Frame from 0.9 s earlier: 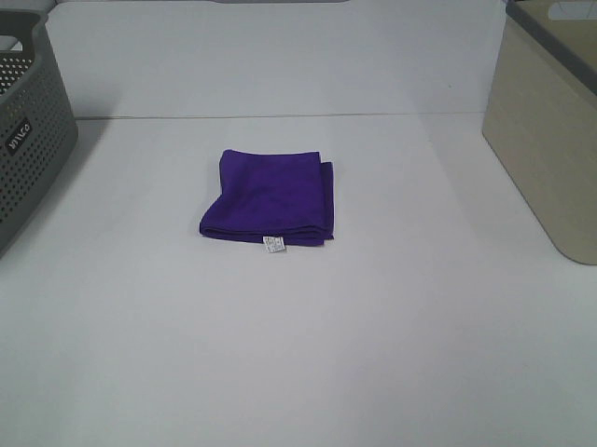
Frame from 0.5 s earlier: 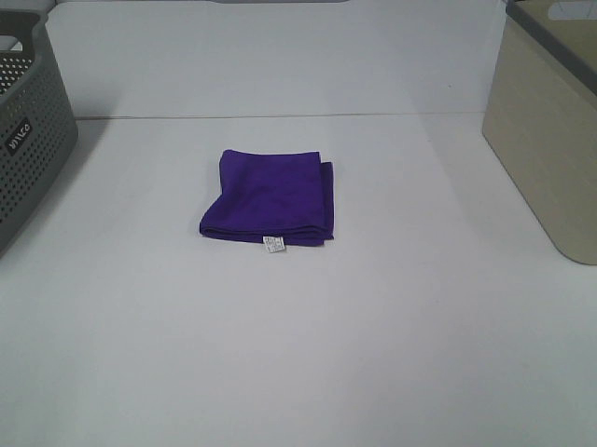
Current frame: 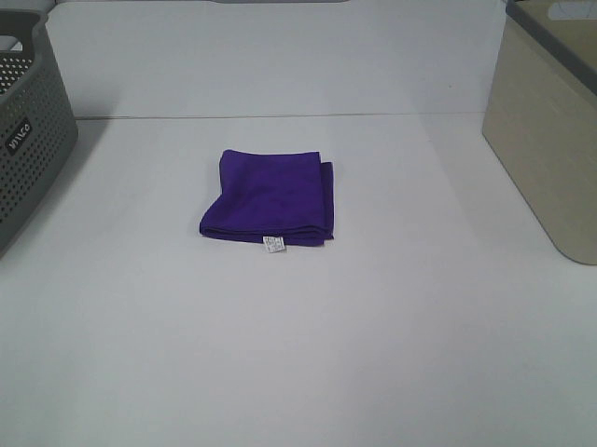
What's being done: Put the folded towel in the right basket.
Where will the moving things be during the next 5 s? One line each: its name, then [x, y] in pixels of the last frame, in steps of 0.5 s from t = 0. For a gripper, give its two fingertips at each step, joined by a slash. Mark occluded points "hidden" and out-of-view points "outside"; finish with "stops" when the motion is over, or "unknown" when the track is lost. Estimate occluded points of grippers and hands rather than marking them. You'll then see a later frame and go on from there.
black robot gripper: outside outside outside outside outside outside outside outside [310, 150]/[368, 172] [306, 172]/[362, 193] [291, 180]/[343, 200]

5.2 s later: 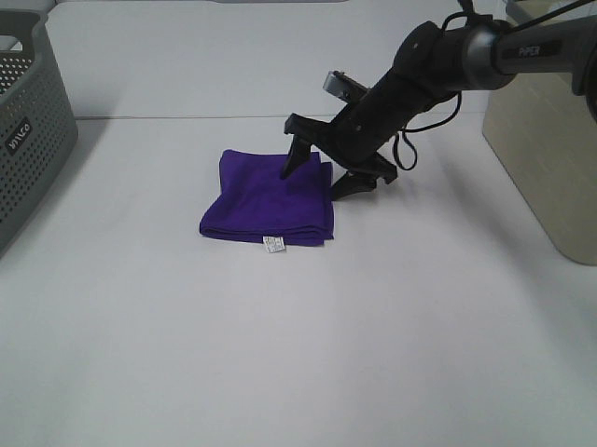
folded purple towel: [271, 197] [212, 204] [228, 193] hidden hidden hidden hidden hidden hidden hidden hidden
black robot gripper: [283, 178]/[333, 198] [246, 204]/[254, 205] [236, 150]/[242, 153] outside outside outside outside outside outside outside outside

